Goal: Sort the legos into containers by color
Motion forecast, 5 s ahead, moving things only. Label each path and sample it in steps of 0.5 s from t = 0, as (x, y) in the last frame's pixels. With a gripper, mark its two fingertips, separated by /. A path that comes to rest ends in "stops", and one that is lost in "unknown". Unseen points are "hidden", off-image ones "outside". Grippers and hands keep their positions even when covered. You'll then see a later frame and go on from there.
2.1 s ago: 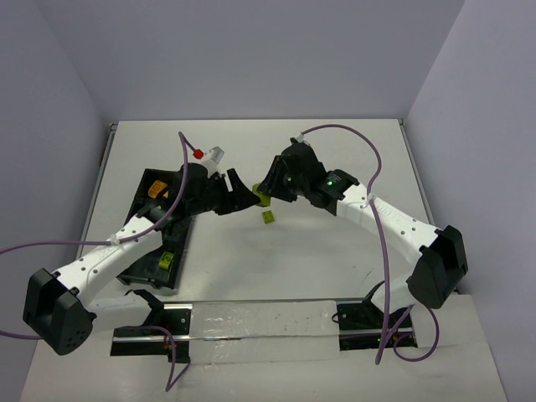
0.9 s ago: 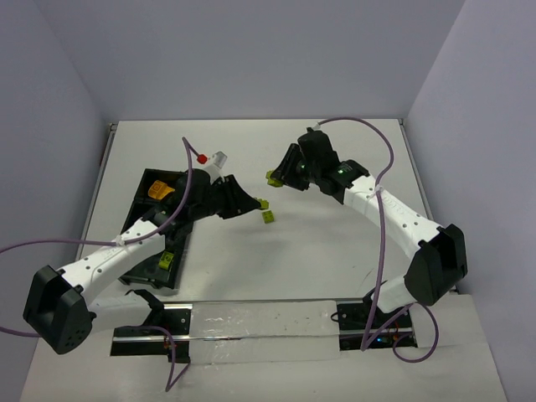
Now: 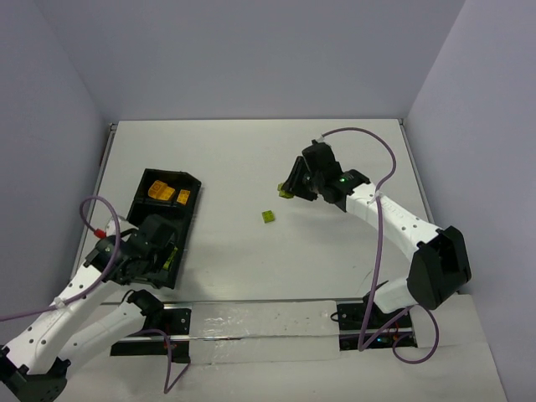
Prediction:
small lime green lego brick: (282, 188) (284, 189) (282, 191) (279, 193) hidden hidden (266, 187) (264, 187) (260, 187) stops
long lime green lego brick: (286, 193) (288, 194) (286, 197) (284, 199) hidden hidden hidden hidden hidden (265, 193) (264, 193)
robot's left gripper: (164, 256)/(169, 248) (149, 260)/(153, 251) (147, 245)/(165, 223) (230, 206)/(254, 201) (262, 206)/(282, 204) (264, 200)/(279, 199) (261, 197)/(274, 195) (262, 195)/(271, 194) (261, 196)/(269, 195) (256, 200)/(264, 199) (257, 201)/(265, 200)
robot's right gripper: (283, 188)/(293, 192) (285, 190)/(295, 193) (285, 191)/(295, 194) (282, 194)/(292, 197) (274, 192)/(283, 197) (268, 191)/(276, 196) (264, 188)/(272, 194) (263, 187)/(270, 193) (262, 187)/(269, 193) (263, 183)/(275, 191) (262, 187)/(269, 191)

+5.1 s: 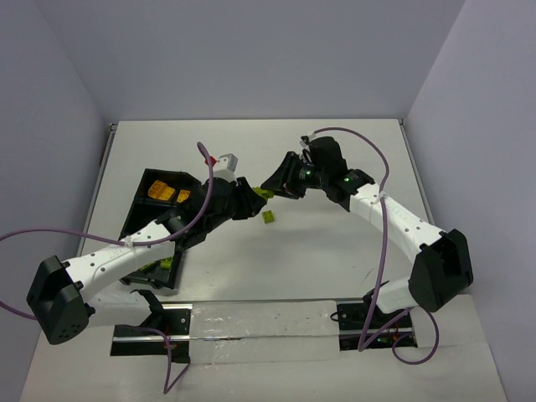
small lime green lego brick: (258, 191) (253, 207) hidden hidden hidden (160, 276) stops
long lime green lego brick: (264, 193) (278, 180) (281, 181) (282, 184) (283, 187) (280, 193) (275, 205) (272, 212) (271, 215) (270, 216) (262, 222)
robot's left gripper: (257, 201)/(265, 200) (250, 209)/(258, 208) (193, 240)/(200, 233) (154, 253)/(158, 244) (144, 260)/(156, 235) (169, 230)/(188, 213) (227, 205)/(247, 205) (253, 212)/(272, 226) (257, 212)/(274, 228) (263, 218)/(270, 225) (262, 220)/(267, 224)
robot's right gripper: (262, 187)/(269, 191) (282, 172)/(289, 177) (284, 176)/(291, 181) (284, 178)/(291, 183) (283, 179)/(291, 184) (283, 185)/(291, 189) (276, 199)/(283, 201) (271, 207)/(278, 209) (266, 213)/(272, 214) (264, 213)/(270, 214) (260, 203)/(273, 208)

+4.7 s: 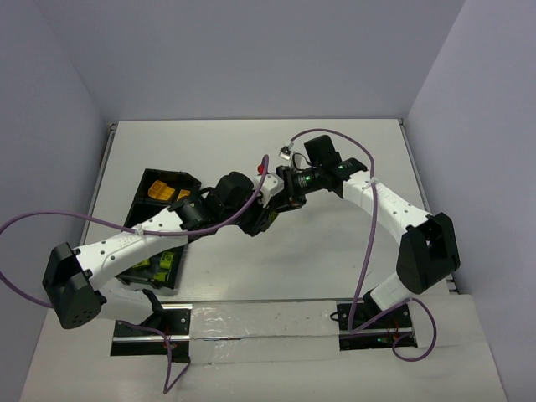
long lime green lego brick: (269, 216) (255, 228) hidden hidden hidden (146, 256) hidden (146, 256) stops
robot's left gripper: (265, 220)/(269, 224) (252, 229)/(257, 233) (191, 226)/(196, 223) (141, 247)/(144, 241) (133, 257)/(142, 233) (166, 222)/(187, 208) (237, 213)/(260, 208) (260, 217)/(282, 214) (257, 216)/(277, 211) (255, 217)/(273, 213) (261, 220)/(269, 219)
robot's right gripper: (263, 211)/(269, 212) (269, 188)/(286, 195) (288, 182)/(307, 190) (290, 186)/(309, 194) (290, 186)/(309, 194) (295, 186)/(315, 194) (320, 184)/(343, 194) stops

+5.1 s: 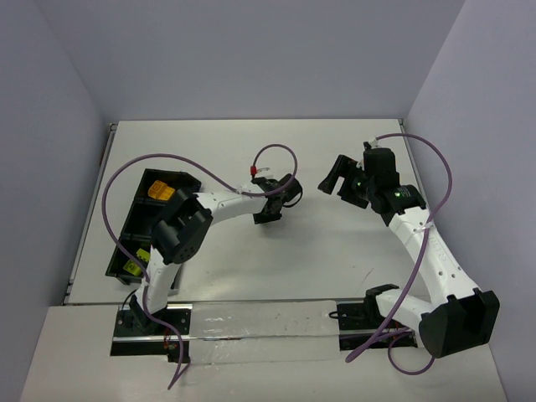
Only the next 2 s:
robot's left gripper: (259, 220)/(267, 218) (200, 225)/(208, 220) (148, 249)/(153, 240) (141, 263)/(152, 240) (161, 217)/(185, 200)

